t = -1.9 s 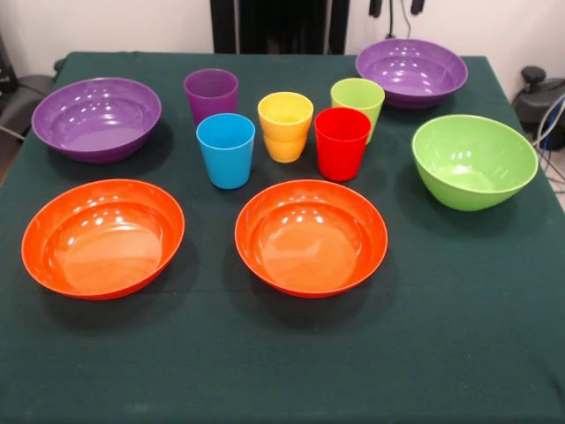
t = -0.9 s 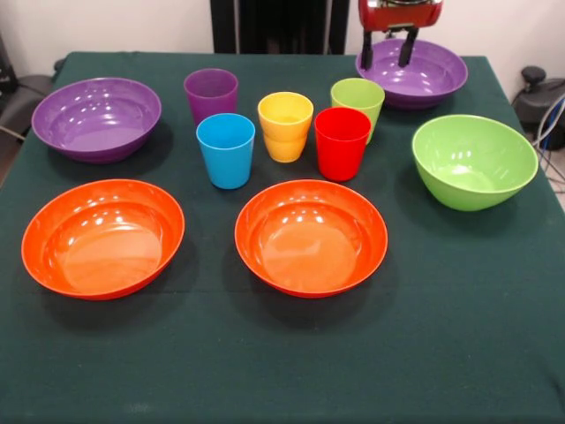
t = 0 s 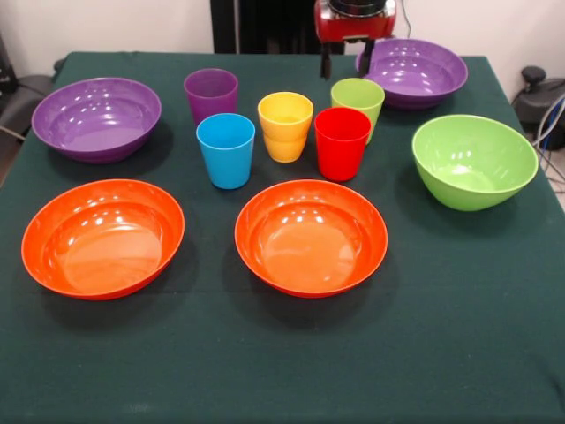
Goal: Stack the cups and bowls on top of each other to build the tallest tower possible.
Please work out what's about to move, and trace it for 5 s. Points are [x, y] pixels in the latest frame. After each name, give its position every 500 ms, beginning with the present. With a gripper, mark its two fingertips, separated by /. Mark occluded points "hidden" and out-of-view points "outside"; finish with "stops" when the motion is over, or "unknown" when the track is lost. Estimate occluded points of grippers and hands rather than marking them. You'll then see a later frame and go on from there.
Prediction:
green cup: [357, 110] [357, 110] [349, 106] [337, 102] [334, 101] [360, 107] [393, 113] [408, 105] [411, 93] [418, 82] [433, 80]
robot gripper: [325, 78]/[363, 76] [309, 84]/[347, 83] [291, 93]/[328, 91] [277, 97]/[312, 94] [291, 101]/[328, 96] [332, 111]/[367, 105] [364, 117]/[384, 111] [378, 115]/[393, 106] [379, 106]/[395, 94] [384, 96]/[400, 83] [393, 94]/[412, 79]

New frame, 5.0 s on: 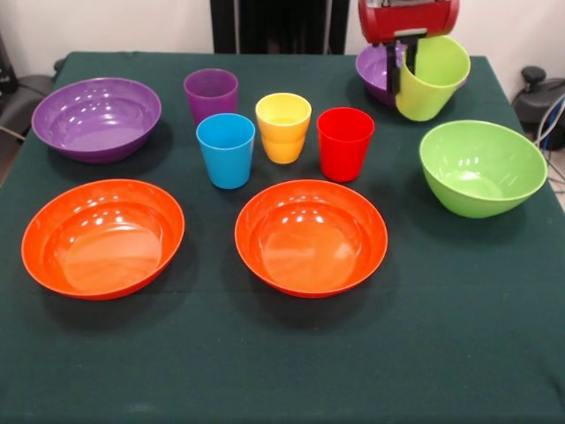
green cup: [432, 78] [441, 97] [439, 138] [426, 195] [426, 235] [430, 254] [434, 259] [453, 263] [493, 267] [534, 268] [551, 280]
orange bowl: [311, 238] [311, 238] [311, 238] [313, 236] [322, 229] [327, 234] [330, 234] [342, 242] [361, 259] [366, 267] [366, 267]
robot gripper: [393, 92]/[411, 77] [397, 115]/[417, 95] [394, 154]/[414, 136] [384, 210]/[403, 198] [387, 250]/[403, 242] [391, 270]/[408, 261] [395, 276]/[412, 265] [412, 281]/[430, 266] [452, 285]/[471, 266] [496, 288]/[518, 265] [514, 301]/[539, 275]

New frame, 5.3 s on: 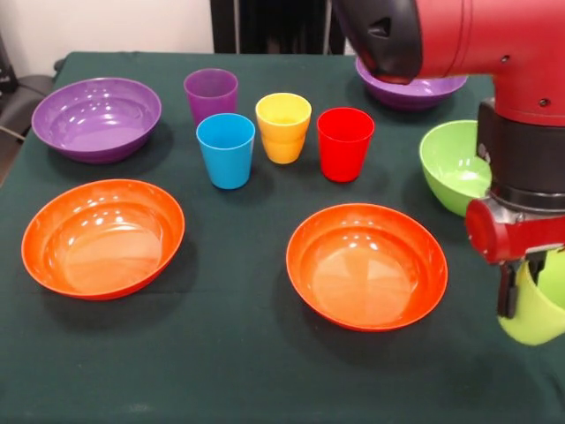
green cup: [547, 295] [503, 319] [441, 335] [414, 341] [415, 339] [416, 328] [420, 323] [408, 346] [380, 365] [366, 361] [350, 354]
orange bowl: [366, 267] [366, 267] [359, 261] [355, 257] [355, 257] [353, 252] [350, 246] stops
robot gripper: [506, 316]/[533, 288] [457, 340]/[485, 311] [395, 357]/[418, 336] [371, 363]/[391, 346] [373, 360]/[393, 343] [373, 350]/[395, 332] [376, 348]/[398, 327] [362, 376]/[385, 351] [336, 399]/[357, 374] [324, 395]/[344, 373] [308, 389]/[328, 369]

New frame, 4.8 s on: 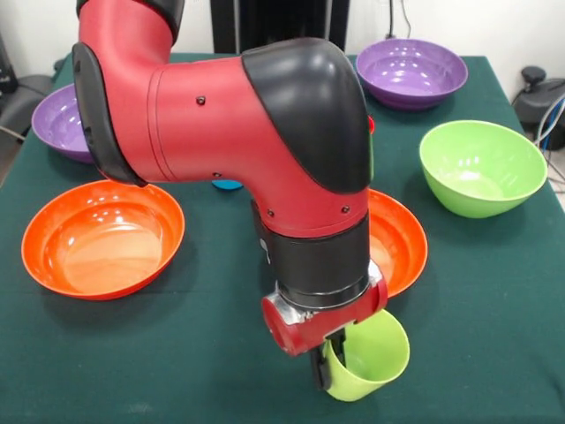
green cup: [365, 354] [326, 355] [293, 354] [260, 347] [247, 340] [253, 333] [264, 320] [270, 314] [271, 313] stops
robot gripper: [324, 389]/[344, 367] [284, 389]/[305, 371] [251, 389]/[272, 373] [222, 381]/[242, 367] [213, 371]/[232, 358] [219, 364]/[238, 349] [231, 354]/[249, 336] [238, 348]/[255, 328] [240, 346]/[257, 326] [240, 346]/[257, 326] [240, 347]/[265, 324]

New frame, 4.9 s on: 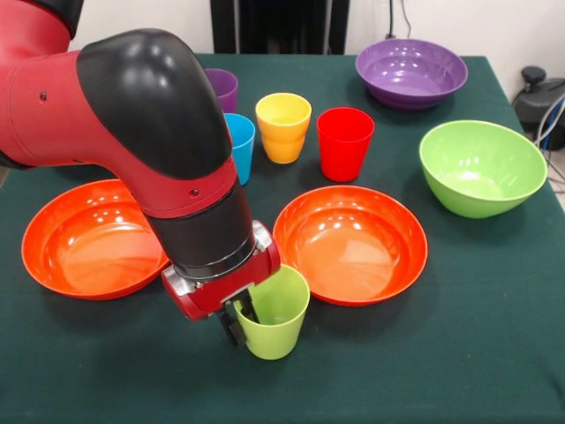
green cup: [272, 311] [275, 312] [276, 311] [277, 313] [286, 316] [278, 317] stops
robot gripper: [240, 345]/[259, 324] [239, 350]/[279, 322] [241, 346]/[286, 316] [248, 348]/[294, 316] [265, 352]/[311, 319] [274, 347]/[321, 313] [255, 327]/[306, 293] [232, 305]/[286, 272] [240, 287]/[292, 253] [228, 258]/[279, 226] [191, 227]/[243, 197]

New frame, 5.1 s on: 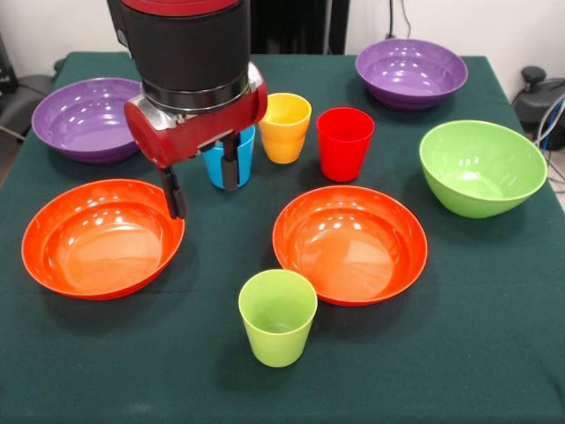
green cup: [278, 317] [278, 317] [278, 317] [278, 317] [278, 317] [278, 317] [276, 317] [269, 315] stops
orange bowl: [350, 246] [350, 246] [350, 246] [350, 246] [350, 246] [350, 246] [344, 245] [331, 244] [305, 230] [309, 234] [333, 238]
robot gripper: [178, 217]/[230, 189] [176, 225]/[226, 198] [192, 233]/[238, 208] [208, 226]/[254, 202] [222, 233]/[267, 210] [234, 241]/[280, 222] [237, 240]/[284, 226] [235, 231]/[280, 219] [238, 234]/[284, 227] [242, 235]/[289, 230] [263, 236]/[310, 231]

